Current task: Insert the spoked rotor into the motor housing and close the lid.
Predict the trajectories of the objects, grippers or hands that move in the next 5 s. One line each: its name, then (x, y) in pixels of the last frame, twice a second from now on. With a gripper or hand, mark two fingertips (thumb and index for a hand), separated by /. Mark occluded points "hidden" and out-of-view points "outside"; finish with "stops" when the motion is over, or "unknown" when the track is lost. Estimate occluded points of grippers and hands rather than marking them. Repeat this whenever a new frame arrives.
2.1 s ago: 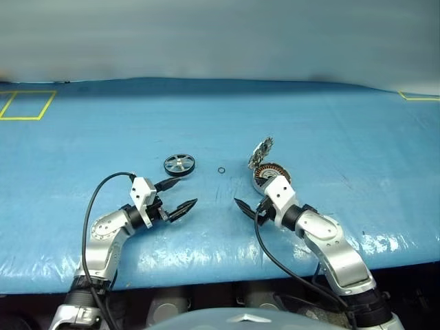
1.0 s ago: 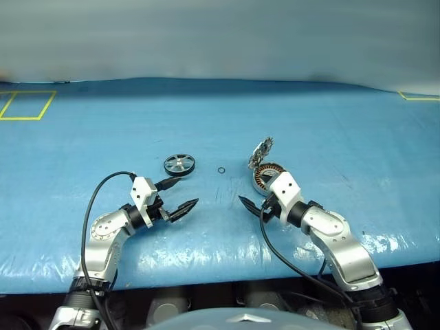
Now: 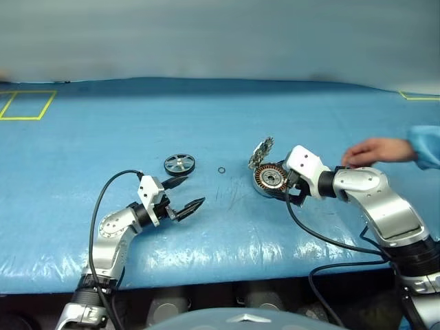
motor housing with copper coils and circuit-board lid: (268, 171) (268, 171) (268, 171) (268, 171) (266, 176) (264, 180) (260, 184) (259, 187) stops
left gripper: (188, 177)/(206, 197) (190, 182)/(207, 203) (192, 183)/(209, 204) (195, 184)/(212, 205) (197, 186)/(215, 207) (200, 189)/(218, 210) (202, 190)/(219, 211) (202, 190)/(219, 212) (201, 193)/(217, 217) (198, 190)/(214, 214) (196, 187)/(212, 211)
right gripper: (265, 191)/(274, 164) (262, 193)/(270, 165) (265, 198)/(276, 171) (265, 201)/(275, 176) (261, 203)/(270, 182) (257, 205)/(265, 188) (253, 208)/(264, 192) (250, 213)/(263, 197) (244, 228)/(258, 211) (242, 219)/(257, 203) (241, 211)/(257, 196)
human hand: (349, 162)/(342, 164) (378, 187)/(371, 184) outside outside outside outside outside outside outside outside outside

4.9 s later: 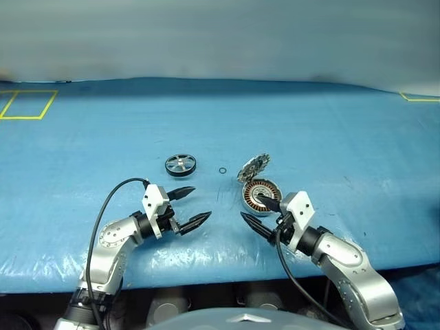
motor housing with copper coils and circuit-board lid: (259, 188) (259, 188) (259, 188) (259, 188) (259, 188) (261, 188) (261, 188) (261, 188) (252, 189) (242, 190) (232, 193)
left gripper: (195, 188)/(212, 212) (197, 186)/(214, 210) (199, 185)/(215, 209) (200, 184)/(215, 208) (201, 185)/(217, 210) (206, 192)/(222, 216) (203, 193)/(220, 216) (195, 193)/(209, 215) (190, 190)/(203, 214) (185, 187)/(198, 213) (186, 182)/(199, 209)
right gripper: (241, 212)/(256, 196) (241, 210)/(257, 194) (243, 210)/(258, 194) (248, 209)/(262, 193) (258, 213)/(270, 193) (267, 216)/(274, 190) (264, 219)/(271, 193) (261, 220)/(267, 195) (251, 216)/(256, 196) (240, 215)/(245, 196) (230, 217)/(234, 199)
human hand: outside outside (432, 223)/(437, 234) (423, 230)/(429, 241) (422, 229)/(428, 241) (426, 228)/(431, 239) (426, 230)/(430, 241) (424, 232)/(430, 243) (420, 230)/(426, 242) (418, 228)/(424, 239) (416, 226)/(422, 238)

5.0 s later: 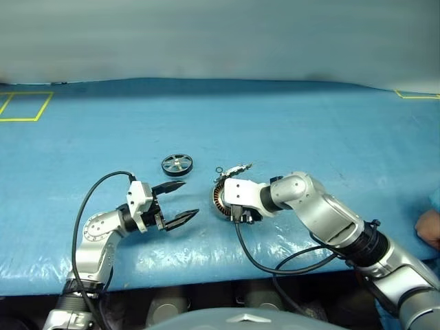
motor housing with copper coils and circuit-board lid: (232, 193) (216, 189) (219, 193) (219, 193) (218, 192) (218, 190) (218, 189) (216, 196) (215, 201) stops
left gripper: (186, 182)/(199, 209) (190, 188)/(203, 214) (192, 195)/(206, 221) (182, 195)/(198, 219) (185, 192)/(202, 216) (189, 188)/(206, 213) (191, 185)/(210, 210) (192, 186)/(211, 212) (191, 189)/(210, 213) (188, 194)/(205, 219) (185, 199)/(199, 224)
right gripper: (230, 217)/(234, 199) (217, 226)/(222, 197) (218, 225)/(221, 198) (242, 196)/(258, 184) (234, 189)/(247, 179) (226, 182)/(236, 173) (218, 176)/(226, 169) (224, 174)/(237, 164) (231, 187)/(245, 172) (229, 208)/(233, 187) (227, 228)/(222, 202)

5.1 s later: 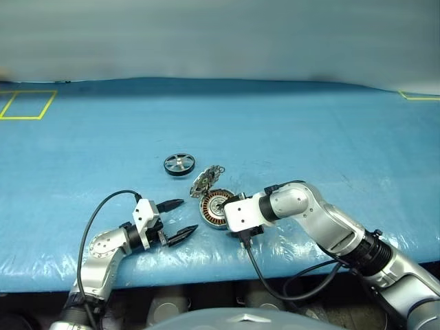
motor housing with copper coils and circuit-board lid: (215, 201) (212, 193) (212, 190) (210, 188) (210, 188) (209, 187) (206, 187) (203, 185) (198, 185) (194, 187) (190, 189)
left gripper: (184, 200)/(198, 225) (186, 200)/(200, 224) (188, 201)/(203, 225) (189, 202)/(204, 227) (189, 203)/(204, 228) (190, 203)/(205, 228) (193, 203)/(208, 228) (190, 203)/(206, 227) (184, 199)/(200, 223) (181, 196)/(197, 220) (178, 193)/(194, 217)
right gripper: (226, 232)/(220, 206) (214, 217)/(214, 199) (210, 211)/(212, 194) (211, 212)/(218, 188) (223, 200)/(233, 183) (231, 179)/(243, 175) (219, 177)/(230, 171) (216, 175)/(225, 169) (212, 175)/(223, 169) (210, 176)/(220, 169) (208, 176)/(218, 169)

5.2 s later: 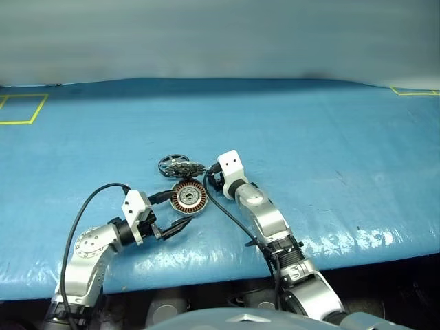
left gripper: (177, 191)/(193, 216) (175, 192)/(192, 215) (175, 192)/(192, 214) (175, 191)/(194, 214) (173, 194)/(192, 217) (171, 197)/(189, 220) (171, 199)/(189, 221) (172, 199)/(190, 221) (169, 201)/(186, 222) (166, 202)/(183, 223) (168, 197)/(185, 218)
right gripper: (208, 177)/(217, 168) (215, 176)/(222, 170) (209, 187)/(214, 180) (187, 199)/(190, 190) (187, 199)/(190, 190) (187, 199)/(190, 190) (187, 200)/(192, 185) (187, 201)/(195, 180) (188, 198)/(194, 185) (190, 195)/(192, 190) (189, 194)/(191, 190)

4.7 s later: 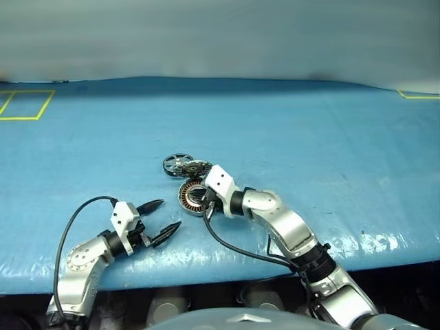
left gripper: (164, 200)/(181, 221) (170, 195)/(187, 216) (173, 194)/(189, 216) (173, 198)/(189, 221) (177, 201)/(193, 224) (181, 204)/(198, 227) (181, 197)/(200, 221) (176, 186)/(196, 210) (179, 189)/(200, 212) (175, 187)/(195, 210) (173, 188)/(192, 210)

